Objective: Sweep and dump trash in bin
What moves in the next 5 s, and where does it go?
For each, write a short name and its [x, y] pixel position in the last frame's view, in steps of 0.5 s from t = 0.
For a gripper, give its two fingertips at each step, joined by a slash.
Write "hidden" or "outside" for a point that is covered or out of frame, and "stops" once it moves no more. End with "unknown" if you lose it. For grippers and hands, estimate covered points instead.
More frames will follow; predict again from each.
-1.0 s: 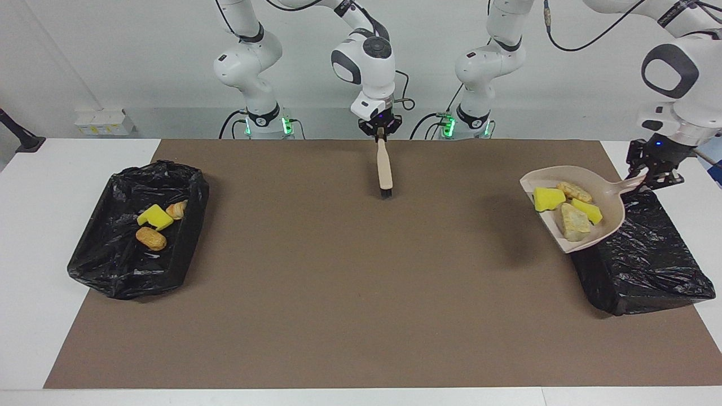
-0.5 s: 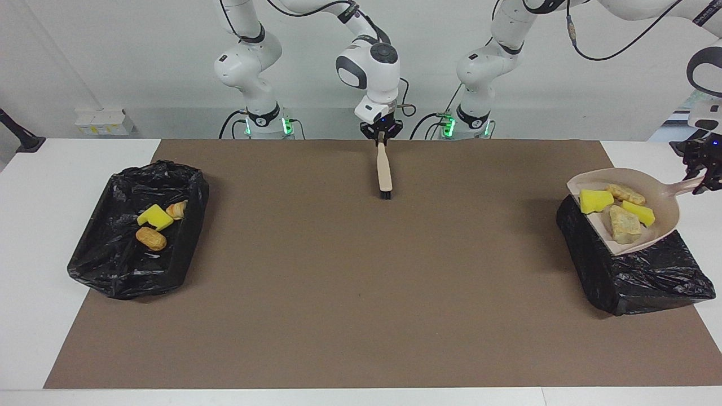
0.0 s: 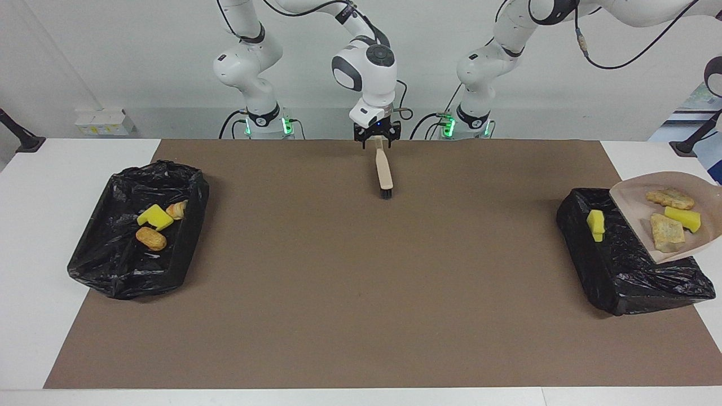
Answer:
beige dustpan: [672, 214] [686, 216] [692, 212] [645, 204] [522, 225] [436, 242] [393, 254] [378, 262] stops
yellow sponge block: [596, 224] [604, 222] [610, 222] stops
narrow yellow sponge piece: [683, 218] [663, 239] [648, 255] stops
wedge-shaped bread piece: [667, 232] [644, 255] [627, 272] stops
oblong bread piece: [670, 198] [639, 224] [613, 243] [605, 246] stops
robot's left gripper: outside outside outside [712, 158]/outside [560, 185]/[568, 194] [458, 197]/[467, 203] [398, 209]/[409, 212] [375, 216]/[386, 217] [375, 218]/[396, 219] [422, 209]/[456, 207] [504, 194]/[539, 197]
robot's right gripper: [366, 148]/[388, 147] [327, 166]/[357, 163] [272, 177]/[305, 170] [208, 186]/[244, 183] [162, 170]/[201, 169] [157, 150]/[197, 150] [158, 153]/[198, 153] stops

